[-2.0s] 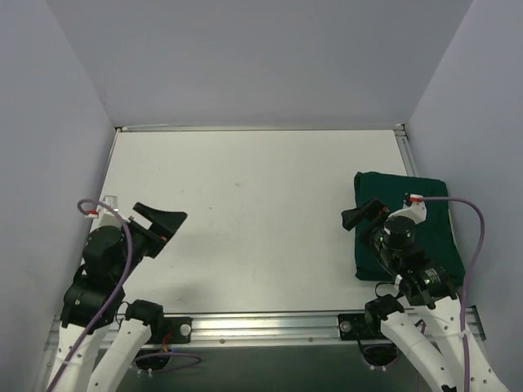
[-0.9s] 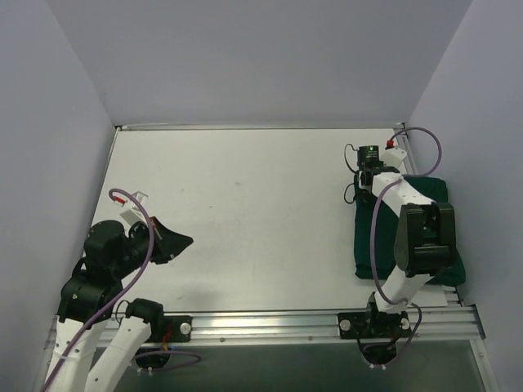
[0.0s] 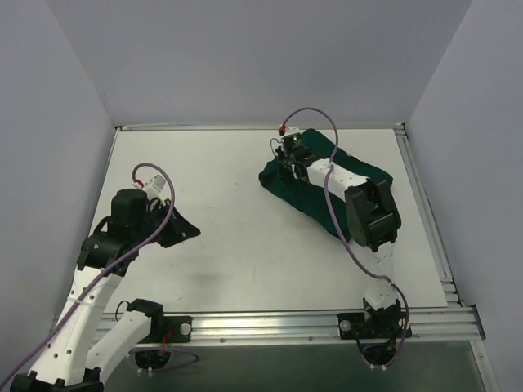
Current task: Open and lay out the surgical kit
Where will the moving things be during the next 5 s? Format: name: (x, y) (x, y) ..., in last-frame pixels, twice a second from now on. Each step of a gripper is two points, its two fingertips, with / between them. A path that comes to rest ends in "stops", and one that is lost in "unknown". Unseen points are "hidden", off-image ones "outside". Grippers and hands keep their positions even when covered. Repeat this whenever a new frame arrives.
dark green surgical wrap cloth: (326, 183) (306, 178) (306, 178) (306, 178) (306, 178) (301, 178) (287, 178) (288, 179) (288, 179) (288, 179) (283, 177)
left gripper: (200, 234)/(199, 230) (203, 212)/(202, 209) (207, 210)/(207, 206) (209, 210)/(209, 206) (209, 210)/(210, 207) (191, 207)/(192, 204) (163, 205)/(170, 199) (175, 214)/(198, 199) (196, 224)/(219, 197) (209, 224)/(223, 208) (187, 193)/(190, 188)
right gripper: (282, 176)/(285, 172) (297, 169)/(314, 172) (360, 209)/(351, 191) (367, 219)/(355, 201) (358, 209)/(352, 201) (283, 184)/(280, 180) (222, 182)/(207, 184) (290, 157)/(269, 151) (347, 167)/(326, 156) (350, 169)/(329, 158) (354, 172)/(334, 163)

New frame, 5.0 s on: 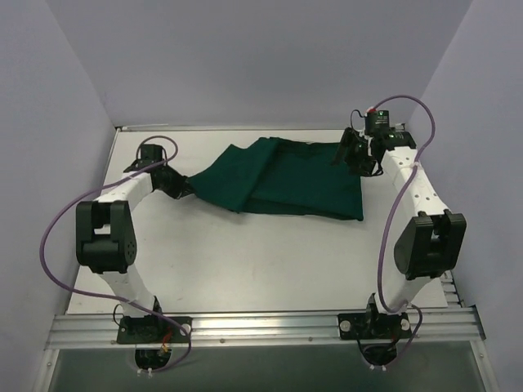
dark green surgical wrap cloth: (283, 177) (260, 178) (242, 179) (221, 180) (219, 180) (219, 180) (219, 180) (219, 180) (219, 180) (219, 180) (223, 177)
left gripper: (187, 193)/(190, 188) (148, 198)/(151, 193) (127, 203)/(131, 198) (107, 205)/(112, 199) (106, 209)/(122, 197) (112, 214)/(140, 194) (125, 223)/(151, 205) (131, 227)/(155, 210) stops
right gripper: (354, 172)/(334, 163) (380, 176)/(370, 170) (357, 178)/(351, 173) (330, 179)/(326, 175) (326, 162)/(310, 159) (256, 173)/(238, 175) (233, 192)/(217, 179) (220, 203)/(205, 182) (221, 202)/(210, 189) (223, 199)/(219, 195) (325, 148)/(322, 144)

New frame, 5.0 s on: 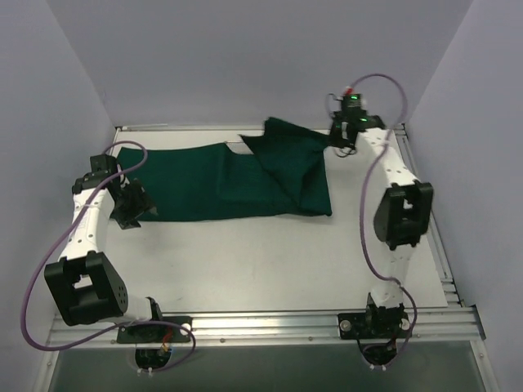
dark green surgical wrap cloth: (223, 177) (263, 183) (269, 183) stops
left gripper: (132, 228)/(157, 213) (135, 229)/(159, 214) (139, 229)/(161, 216) (142, 229)/(163, 216) (143, 229)/(164, 216) (146, 228)/(166, 216) (147, 228)/(168, 216) (149, 228)/(169, 217) (150, 227)/(170, 216) (147, 219)/(170, 207) (146, 216)/(169, 202)
right gripper: (331, 145)/(328, 141) (393, 166)/(380, 158) (356, 154)/(338, 145) (338, 149)/(322, 141) (342, 148)/(332, 143) (353, 146)/(341, 140) (360, 144)/(348, 138) (354, 150)/(347, 147) (358, 147)/(354, 145) (367, 158)/(363, 155) (375, 206)/(371, 202)

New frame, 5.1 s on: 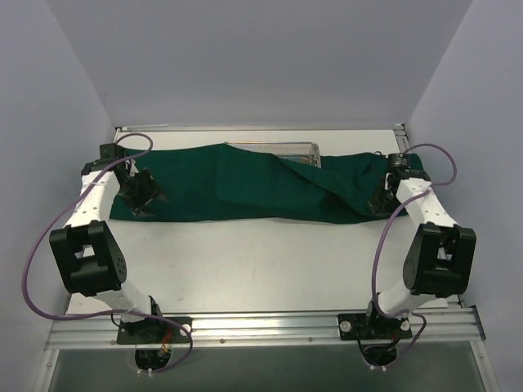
dark green surgical wrap cloth: (270, 185) (270, 187) (271, 189) (271, 189) (271, 189) (271, 191) (271, 198) (271, 206) stops
left gripper: (146, 216)/(169, 201) (147, 216)/(169, 200) (149, 216)/(172, 199) (150, 216)/(173, 200) (147, 219)/(170, 202) (144, 219)/(167, 204) (143, 212)/(160, 201) (142, 204)/(153, 197) (144, 184)/(152, 178) (147, 170)/(153, 166) (145, 174)/(152, 170)
right gripper: (376, 212)/(372, 207) (384, 221)/(374, 211) (353, 194)/(332, 184) (288, 151)/(269, 152) (273, 165)/(262, 164) (264, 176)/(258, 174) (276, 175)/(271, 173) (289, 174)/(284, 172) (318, 167)/(314, 164) (339, 167)/(334, 164) (360, 169)/(355, 166)

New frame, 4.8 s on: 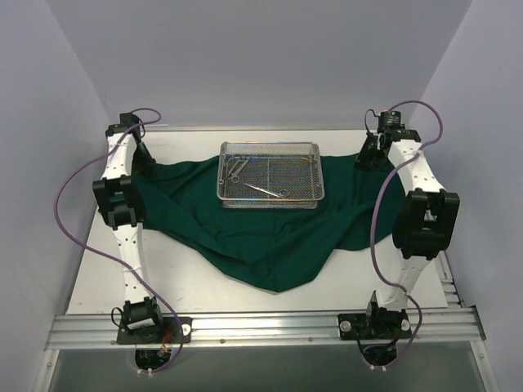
left gripper: (148, 175)/(153, 171) (140, 174)/(149, 168) (133, 173)/(146, 165) (123, 172)/(142, 162) (111, 178)/(138, 161) (120, 204)/(145, 188) (122, 206)/(144, 193) (125, 208)/(142, 199) (127, 205)/(137, 199) (127, 201)/(132, 197) (123, 202)/(127, 197)
right gripper: (360, 169)/(355, 166) (361, 169)/(356, 165) (363, 170)/(357, 165) (363, 167)/(354, 162) (357, 157)/(335, 149) (359, 173)/(336, 164) (358, 175)/(335, 166) (358, 177)/(335, 168) (356, 176)/(333, 167) (352, 175)/(330, 166) (346, 175)/(325, 166)

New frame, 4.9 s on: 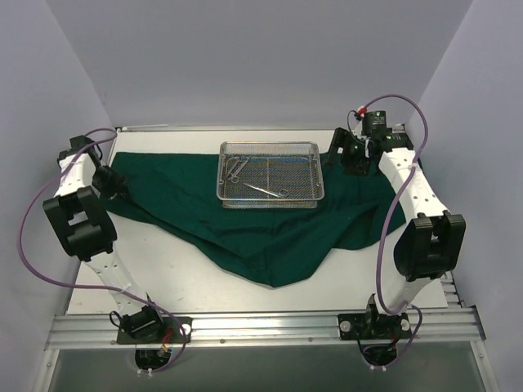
dark green surgical wrap cloth: (267, 205) (266, 205) (249, 213) (241, 221) (234, 227) (234, 227) (234, 227) (234, 227) (234, 226) (240, 227) (251, 230)
left gripper: (125, 199)/(130, 195) (107, 216)/(111, 211) (96, 262)/(100, 258) (117, 236)/(132, 224) (140, 210)/(163, 193) (147, 207)/(169, 191) (151, 205)/(173, 190) (154, 204)/(175, 189) (158, 210)/(180, 196) (159, 221)/(181, 204) (163, 234)/(186, 216)
right gripper: (347, 173)/(327, 164) (335, 184)/(311, 176) (329, 193)/(304, 188) (360, 193)/(336, 182) (389, 192)/(366, 176) (391, 192)/(372, 178) (391, 192)/(377, 180) (390, 194)/(383, 188) (410, 206)/(406, 200) (429, 222)/(426, 216) (429, 240)/(423, 230)

